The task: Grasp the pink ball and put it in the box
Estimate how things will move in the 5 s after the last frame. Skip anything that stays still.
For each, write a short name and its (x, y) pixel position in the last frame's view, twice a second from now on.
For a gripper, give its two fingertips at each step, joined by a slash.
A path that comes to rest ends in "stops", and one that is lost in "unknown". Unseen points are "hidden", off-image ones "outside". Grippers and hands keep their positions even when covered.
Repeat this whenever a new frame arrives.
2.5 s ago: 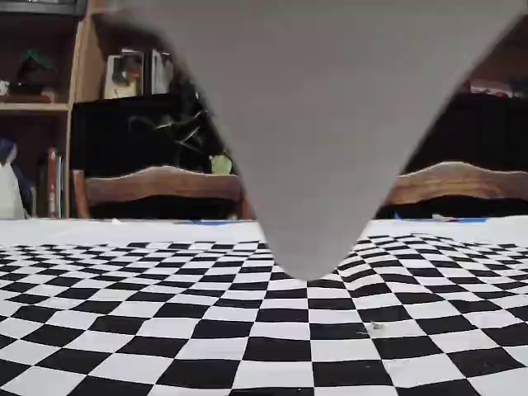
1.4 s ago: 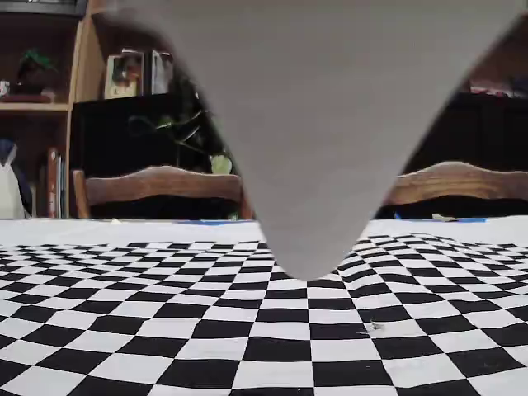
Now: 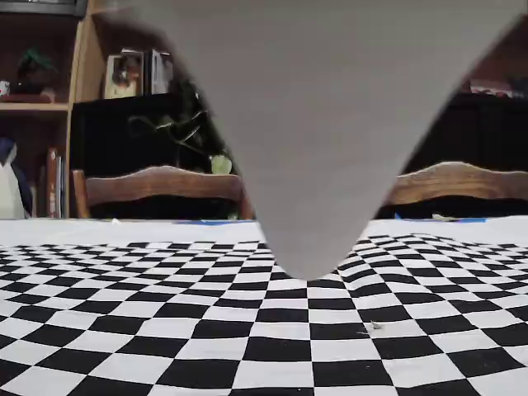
white robot gripper: (307, 276)/(302, 260) (307, 276)/(302, 260) (307, 276)/(302, 260) (307, 276)/(302, 260) (307, 276)/(302, 260) (308, 218)/(302, 203) (311, 74)/(300, 60) outside outside outside outside

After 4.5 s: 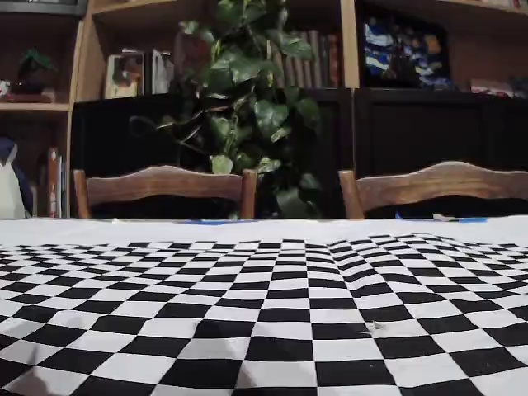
pink faceted ball: hidden hidden (1, 288) (148, 289) (186, 288) (223, 288) (254, 288) (255, 288) (250, 288) (245, 288) (241, 288)
white robot gripper: outside outside outside outside outside outside (326, 22)/(139, 25) (328, 84)/(133, 84) (328, 109)/(138, 110) (327, 138)/(142, 138) (326, 168)/(146, 167)

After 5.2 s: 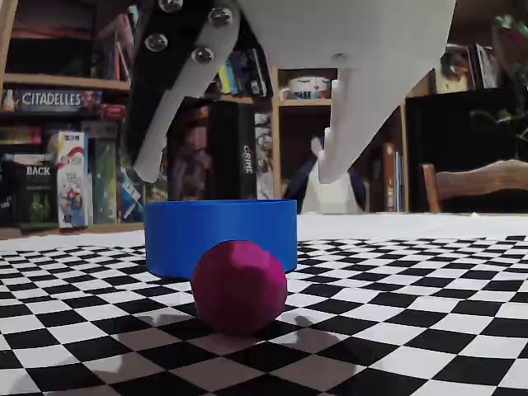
white robot gripper: (326, 180)/(147, 179) (326, 200)/(149, 199) (326, 218)/(151, 216) (326, 236)/(152, 232) (326, 257)/(153, 252) (327, 279)/(154, 273) (326, 290)/(157, 284) (324, 286)/(162, 282) (325, 292)/(161, 287) (325, 297)/(160, 292) (326, 304)/(169, 300)

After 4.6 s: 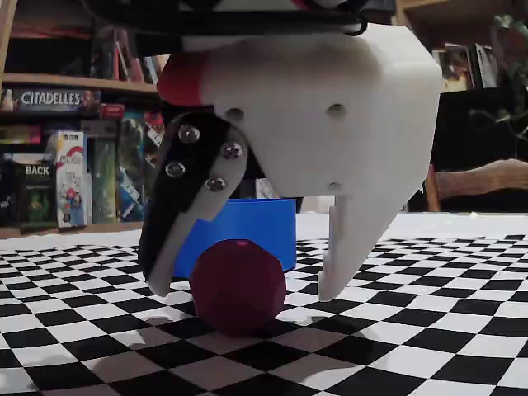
pink faceted ball: (238, 287) (242, 287) (246, 286) (254, 284) (275, 278) (279, 246) (278, 209) (278, 175) (278, 148) (278, 131) (277, 113)
white robot gripper: (325, 298)/(160, 293) (326, 305)/(171, 302) (327, 313)/(182, 311) (328, 318)/(196, 319) (330, 318)/(221, 320) (328, 286)/(227, 288) (326, 248)/(227, 251) (324, 214)/(228, 217) (321, 185)/(230, 188) (317, 164)/(235, 166) (312, 142)/(240, 144)

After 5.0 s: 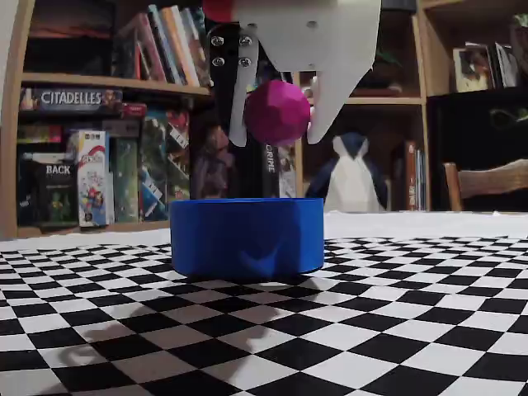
pink faceted ball: (277, 113) (277, 117) (277, 121) (277, 125) (277, 132) (277, 138) (277, 144) (277, 148) hidden hidden hidden
white robot gripper: (312, 142)/(240, 144) (310, 144)/(242, 147) (309, 147)/(244, 149) (308, 150)/(245, 152) (306, 155)/(246, 157) (306, 161)/(246, 163) (306, 166)/(246, 169) (305, 171)/(240, 173) (305, 171)/(204, 169) (300, 114)/(226, 101) (296, 72)/(255, 53)

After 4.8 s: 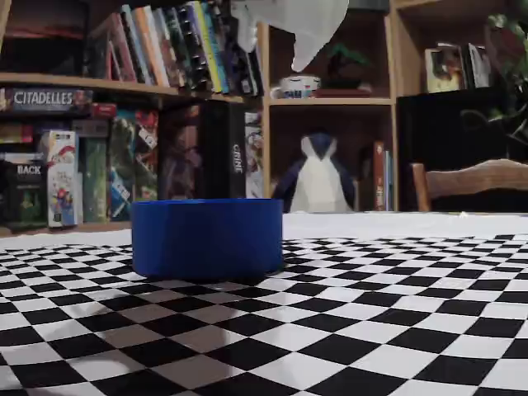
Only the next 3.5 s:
white robot gripper: (296, 70)/(248, 50) (295, 74)/(265, 58) (293, 77)/(282, 65) (295, 122)/(291, 110) (298, 194)/(294, 180) (299, 221)/(295, 206) (300, 233)/(296, 219) (300, 233)/(296, 219)

